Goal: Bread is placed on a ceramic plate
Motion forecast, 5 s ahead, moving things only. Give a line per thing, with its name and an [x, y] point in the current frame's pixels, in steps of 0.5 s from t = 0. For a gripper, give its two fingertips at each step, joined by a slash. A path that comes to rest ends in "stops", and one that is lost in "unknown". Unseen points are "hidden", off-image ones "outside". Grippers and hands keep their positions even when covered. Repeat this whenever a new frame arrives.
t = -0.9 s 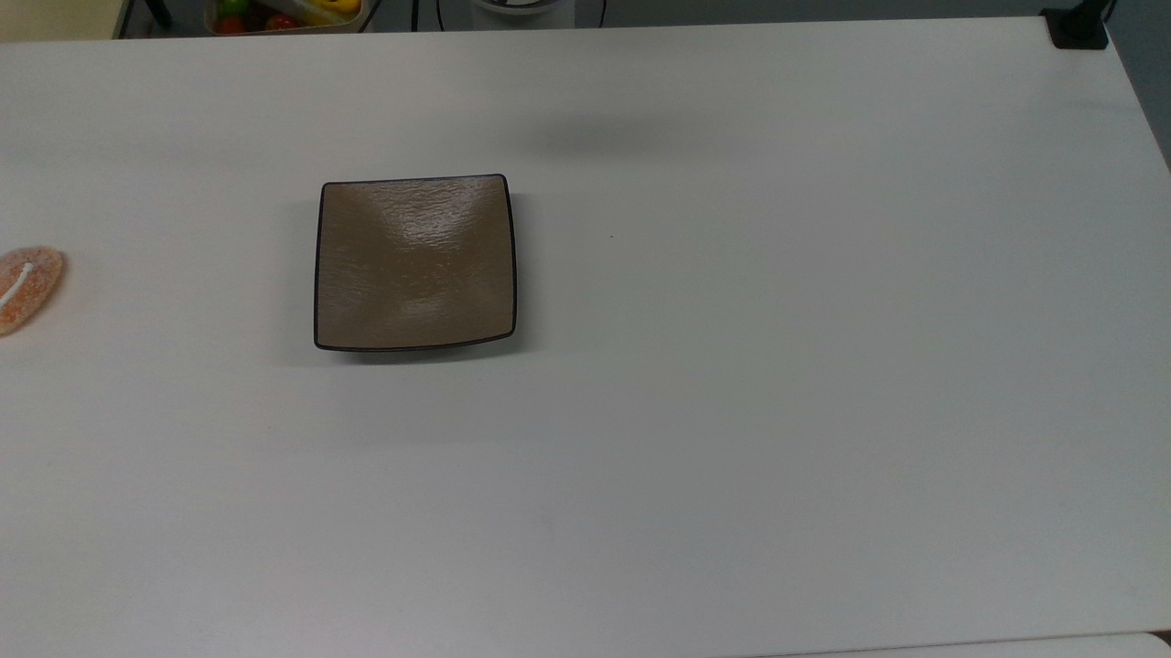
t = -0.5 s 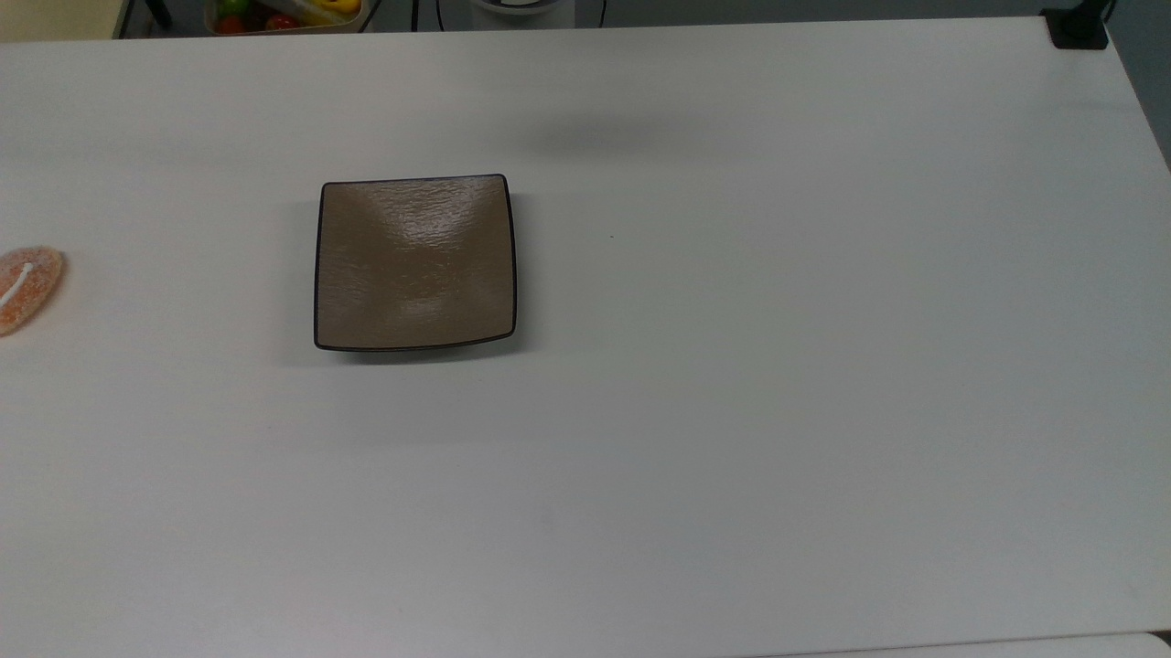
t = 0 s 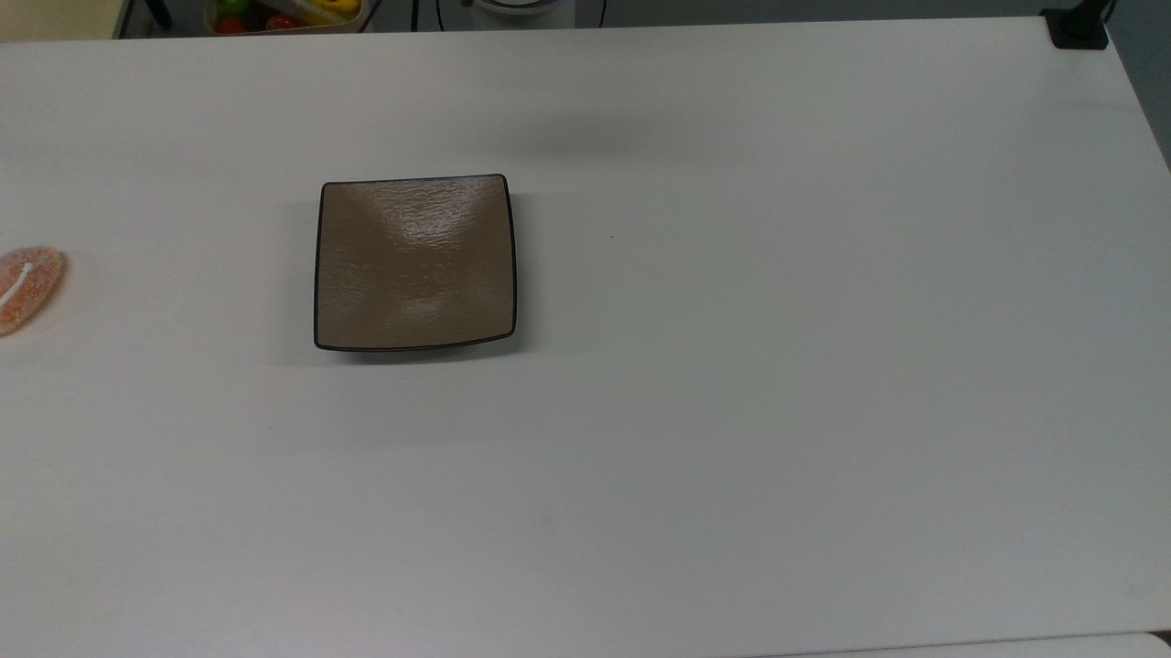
oval bread roll: [22, 291] [22, 291] [22, 291] [22, 291] [22, 291] [22, 291] [19, 292] [12, 295] [11, 300] [80, 289] [252, 244]
gripper: outside [268, 13]/[373, 24] [116, 83]/[220, 105] [26, 168]/[124, 198] outside/[87, 256] outside/[77, 292] outside/[58, 294] [4, 284]/[50, 304] [8, 300]/[27, 308] [68, 274]/[92, 282] [241, 220]/[268, 224]

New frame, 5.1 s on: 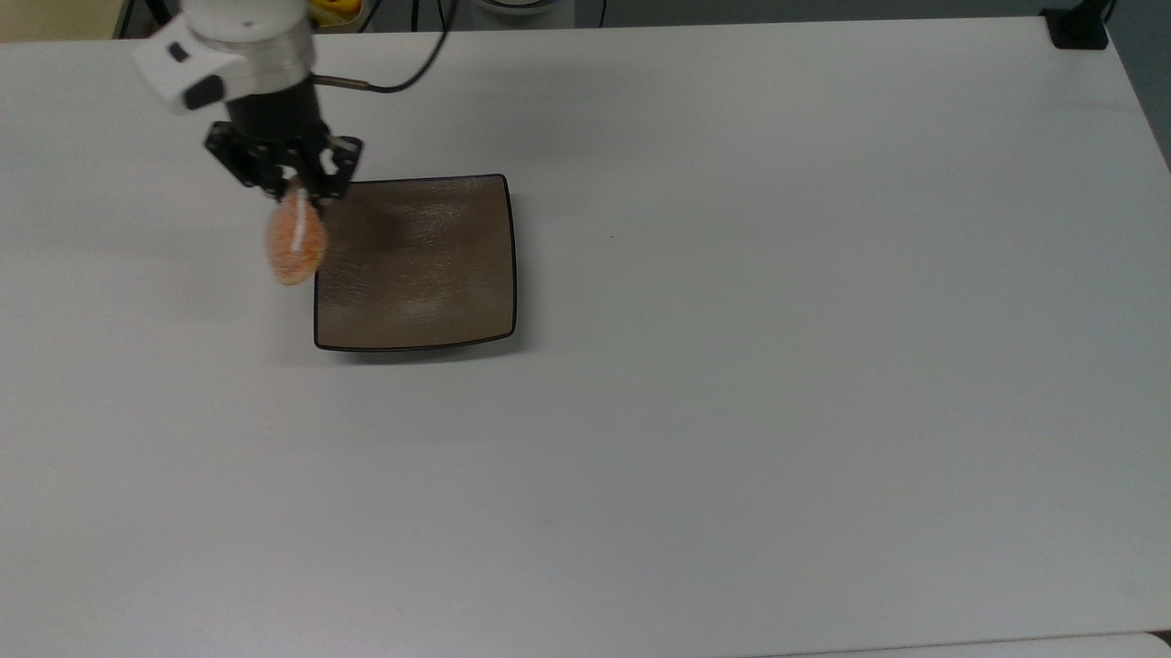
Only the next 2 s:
oval bread roll: [296, 232] [387, 254] [419, 264] stops
gripper: [289, 218]/[316, 221] [375, 239]/[411, 241] [365, 242]/[439, 244] [340, 188]/[426, 199] [308, 24]/[405, 35]

